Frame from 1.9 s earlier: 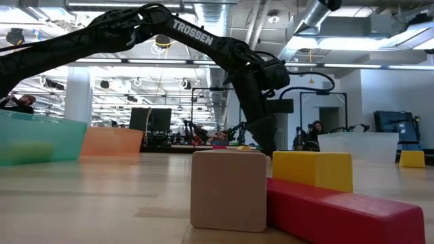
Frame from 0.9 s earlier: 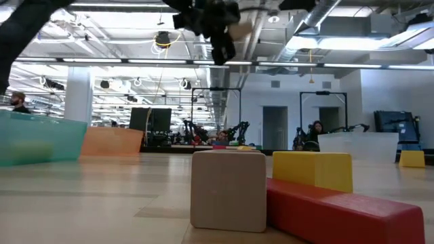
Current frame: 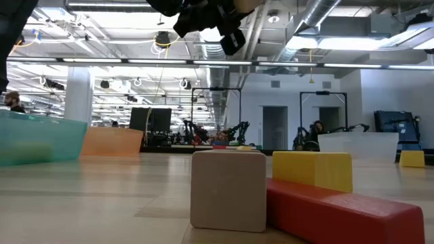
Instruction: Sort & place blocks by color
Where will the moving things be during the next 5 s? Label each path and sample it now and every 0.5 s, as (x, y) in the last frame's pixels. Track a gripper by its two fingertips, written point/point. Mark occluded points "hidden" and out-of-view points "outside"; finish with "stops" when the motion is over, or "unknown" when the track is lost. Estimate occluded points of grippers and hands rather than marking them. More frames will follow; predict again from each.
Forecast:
small natural wood block: (248, 2) hidden hidden (305, 56) (342, 111) (349, 130) hidden hidden hidden hidden hidden
robot's left gripper: (251, 4)/outside outside (262, 9)/outside (223, 75)/(227, 52) (210, 68)/(214, 50) (159, 70)/(162, 60) (152, 51)/(152, 35) (132, 46)/(118, 27) (122, 52)/(104, 24) (85, 68)/(62, 43) (9, 65)/outside
robot's right gripper: outside outside/(243, 1) outside/(252, 1) (312, 54)/(313, 54) (336, 105)/(336, 105) (345, 129)/(345, 128) (351, 130)/(355, 127) (334, 99)/(346, 98) (331, 35)/(325, 52) (393, 3)/(342, 42) outside

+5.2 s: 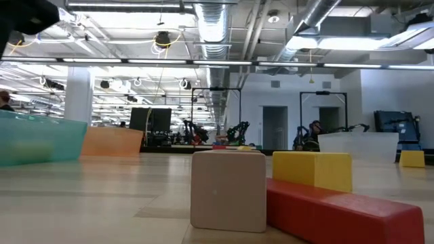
long red block: (337, 211) (337, 211) (337, 211) (337, 211) (337, 211) (337, 211) (337, 211) (337, 211) (337, 211) (335, 209) (331, 203)
robot's left gripper: outside outside (22, 67)/outside (52, 46)/(8, 21) (71, 44)/(35, 22) (89, 33)/(57, 11) (83, 33)/(48, 9) (102, 39)/(77, 18) (112, 36)/(90, 20) stops
robot's right gripper: outside outside outside/(406, 21) outside/(397, 15) outside/(395, 19) outside/(365, 50) (360, 94)/(409, 127) (325, 28)/(371, 84) outside (336, 153)/(395, 174) (345, 193)/(388, 200)

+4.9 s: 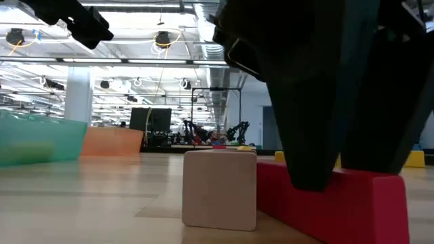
long red block: (330, 204) (332, 199) (276, 100) (220, 1) (205, 26) (208, 40) (211, 55) (210, 62) (206, 65) (177, 77) (126, 109)
robot's left gripper: (111, 38)/(89, 20) (109, 40)/(88, 22) (110, 44)/(90, 30) (131, 50)/(126, 40) (157, 44)/(156, 26) (185, 58)/(188, 42) (202, 65)/(205, 49) (208, 62)/(210, 46) (209, 59)/(210, 57) (190, 72)/(191, 71) (125, 110)/(127, 110)
robot's right gripper: (340, 189)/(389, 201) (343, 202)/(367, 204) (319, 112)/(328, 117) (221, 1)/(226, 7) (206, 33)/(209, 36) (210, 69)/(210, 73) (214, 59)/(213, 63) (208, 61)/(208, 65) (205, 61)/(205, 65) (208, 56)/(208, 71) (207, 55)/(208, 72)

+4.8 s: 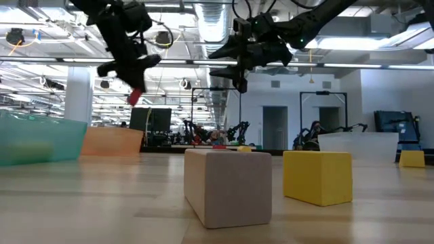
long red block: (136, 96) (112, 129) (109, 150) stops
small natural wood block: hidden hidden hidden hidden hidden hidden hidden hidden (405, 125) (309, 106) (325, 114)
robot's left gripper: (140, 94)/(142, 94) (116, 128)/(120, 129) (131, 115)/(141, 115) (190, 71)/(191, 62) (202, 78)/(200, 67) (203, 78)/(202, 66) (202, 80)/(203, 68) (203, 79)/(204, 68) (200, 82)/(201, 69) (168, 101)/(167, 85) (167, 98)/(166, 85)
robot's right gripper: (208, 55)/(209, 72) (207, 55)/(208, 72) (220, 58)/(222, 77) (304, 74)/(314, 85) (417, 65)/outside outside outside outside (394, 107)/(411, 113) (298, 108)/(306, 111) (318, 105)/(325, 106)

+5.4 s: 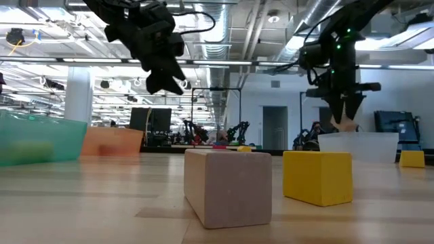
yellow cube: (412, 159) (412, 159) (412, 159) (412, 159) (412, 159) (412, 159) (413, 158) (413, 158) (346, 139) (210, 73) (120, 58)
robot's left gripper: (182, 93)/(184, 80) (212, 56)/(213, 39) (213, 46)/(215, 32) (199, 75)/(205, 69) (191, 86)/(197, 81) (190, 88)/(196, 82) (190, 88)/(196, 82) (191, 86)/(198, 79) (194, 76)/(199, 63) (163, 62)/(170, 51) (142, 76)/(149, 70)
robot's right gripper: (340, 123)/(349, 121) (341, 121)/(357, 118) (360, 110)/(377, 109) (409, 132)/(429, 127) (415, 147)/(422, 140) (414, 156)/(417, 151) (416, 162)/(418, 158) (413, 160)/(414, 160) (346, 131)/(346, 131) (218, 53)/(218, 53) (127, 52)/(127, 52)

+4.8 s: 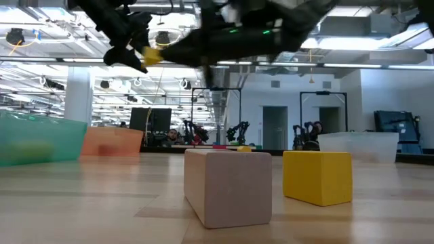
yellow cube: (152, 56) (73, 62) (28, 126) (10, 152) stops
robot's left gripper: (147, 73)/(155, 65) (140, 77)/(147, 72) (140, 78)/(146, 71) (141, 77)/(147, 70) (146, 74)/(152, 66) (153, 62)/(151, 50) (137, 41)/(120, 19) (103, 42)/(66, 5) outside outside outside
robot's right gripper: (161, 53)/(161, 53) (87, 60)/(87, 60) (64, 77)/(65, 80) (76, 66)/(77, 83) (198, 62)/(198, 74) (261, 45)/(259, 53) (316, 48)/(313, 58) (347, 54)/(341, 65) (342, 57)/(336, 67) (325, 48)/(319, 59) (322, 51)/(316, 61)

